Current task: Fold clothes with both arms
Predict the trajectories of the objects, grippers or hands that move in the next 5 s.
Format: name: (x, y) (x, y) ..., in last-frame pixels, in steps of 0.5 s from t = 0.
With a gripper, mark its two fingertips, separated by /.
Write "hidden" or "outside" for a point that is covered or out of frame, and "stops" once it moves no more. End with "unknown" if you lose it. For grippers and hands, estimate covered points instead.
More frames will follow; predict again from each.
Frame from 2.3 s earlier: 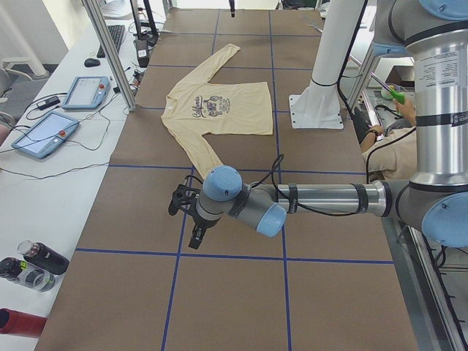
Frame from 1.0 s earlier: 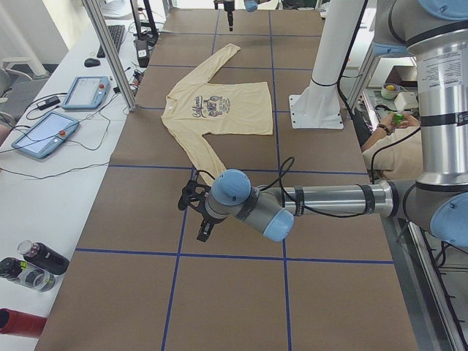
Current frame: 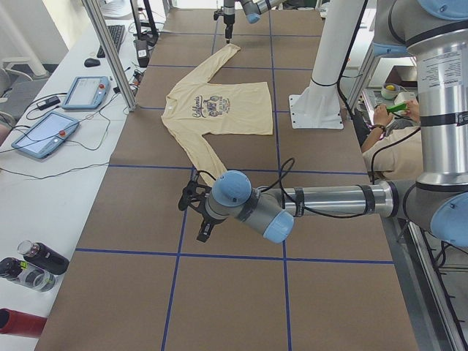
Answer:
robot's right gripper: (229, 44)/(231, 39) (229, 47)/(231, 42) (229, 48)/(231, 44) (230, 48)/(231, 44) (230, 47)/(231, 43) (230, 46)/(231, 43) (230, 46)/(231, 44) (230, 45)/(230, 45) (224, 37)/(224, 37) (211, 33)/(211, 33) (205, 49)/(205, 49)

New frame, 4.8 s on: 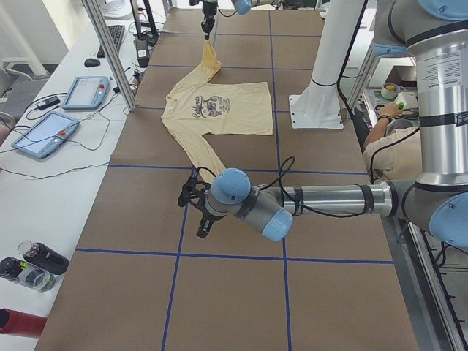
robot's left gripper: (202, 229)/(212, 205) (202, 231)/(213, 207) (202, 231)/(213, 207) (203, 229)/(213, 205) (208, 213)/(215, 190) (215, 204)/(219, 182) (219, 206)/(221, 185) (225, 210)/(226, 192) (225, 212)/(226, 199) (228, 211)/(229, 200) (229, 212)/(230, 203)
robot's right gripper: (207, 41)/(207, 41) (203, 63)/(203, 63) (200, 102)/(200, 102) (195, 117)/(197, 114) (193, 108)/(200, 102) (209, 82)/(216, 77) (218, 65)/(225, 60) (223, 60)/(229, 56) stops

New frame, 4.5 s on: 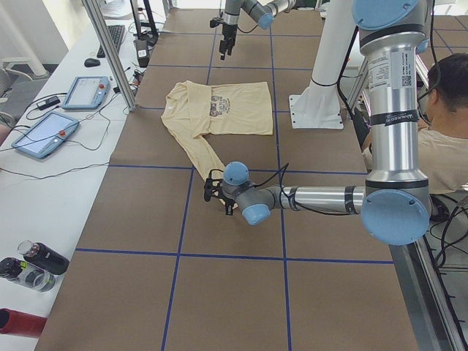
pale yellow long-sleeve shirt: (213, 120) (213, 120) (213, 120) (213, 120) (213, 120) (213, 120) (212, 117) (212, 114) (212, 111) stops
robot's left gripper: (228, 211)/(229, 200) (229, 212)/(230, 203) (229, 213)/(230, 204) (230, 213)/(231, 205) (230, 209)/(230, 208) (230, 190)/(230, 190) (215, 135)/(215, 135) (202, 98)/(202, 98) (196, 78)/(196, 78) (195, 69)/(195, 69) (196, 61)/(196, 61)
robot's right gripper: (223, 61)/(229, 56) (223, 61)/(229, 56) (223, 61)/(229, 56) (223, 61)/(229, 56) (223, 61)/(229, 56) (221, 59)/(228, 55) (220, 55)/(225, 50) (218, 46)/(223, 40) (217, 43)/(221, 36) stops

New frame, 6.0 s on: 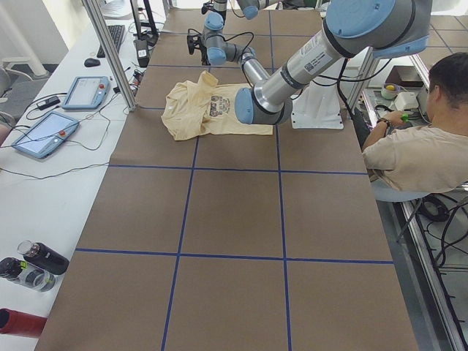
robot's left gripper: (204, 64)/(203, 63) (206, 68)/(204, 54) (216, 75)/(215, 59) (216, 83)/(215, 67) (216, 86)/(215, 70) stops
robot's right gripper: (216, 42)/(221, 36) (216, 43)/(221, 36) (224, 60)/(231, 55) (249, 78)/(256, 74) (261, 83)/(268, 79) (262, 84)/(268, 80) stops

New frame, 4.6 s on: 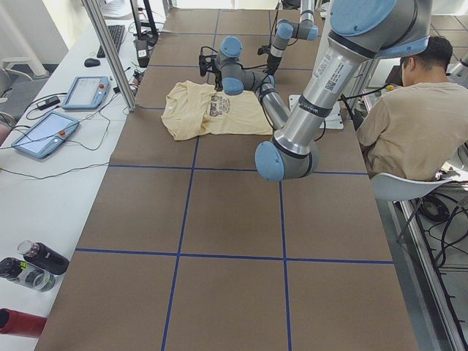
robot's left gripper: (216, 89)/(215, 73) (216, 89)/(215, 73) (216, 89)/(215, 73) (216, 91)/(215, 76) (235, 105)/(230, 89) (258, 119)/(253, 107) (270, 128)/(262, 114) (278, 130)/(270, 118) (280, 133)/(274, 124) (280, 134)/(275, 127) (280, 134)/(276, 128)
robot's right gripper: (264, 84)/(267, 83) (264, 84)/(267, 83) (265, 84)/(267, 83) (266, 82)/(266, 82) (271, 78)/(271, 78) (276, 78)/(276, 78) stops

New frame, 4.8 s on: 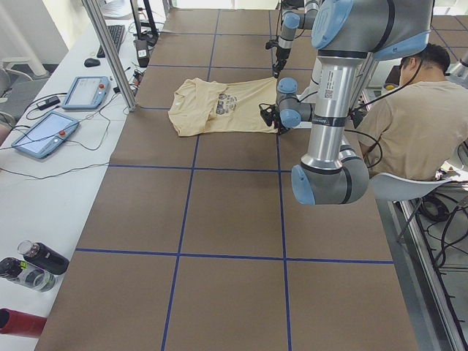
pale yellow long-sleeve shirt: (222, 107) (222, 106) (223, 105) (225, 103) (226, 102) (219, 103) (212, 105) (208, 105) stops
robot's left gripper: (280, 135)/(275, 128) (278, 131)/(277, 131) (278, 123)/(278, 123) (284, 112)/(284, 112) (279, 99)/(279, 99) (243, 101)/(243, 101) (222, 109)/(222, 109) (206, 110)/(206, 110) (199, 110)/(199, 110) (204, 103)/(204, 103) (210, 97)/(210, 97)
robot's right gripper: (276, 78)/(276, 78) (276, 78)/(276, 78) (276, 77)/(276, 77) (279, 68)/(279, 68) (271, 62)/(272, 62) (238, 63)/(238, 63) (215, 56)/(215, 56) (199, 58)/(199, 58) (196, 58)/(197, 57) (208, 51)/(208, 51) (216, 47)/(216, 47)

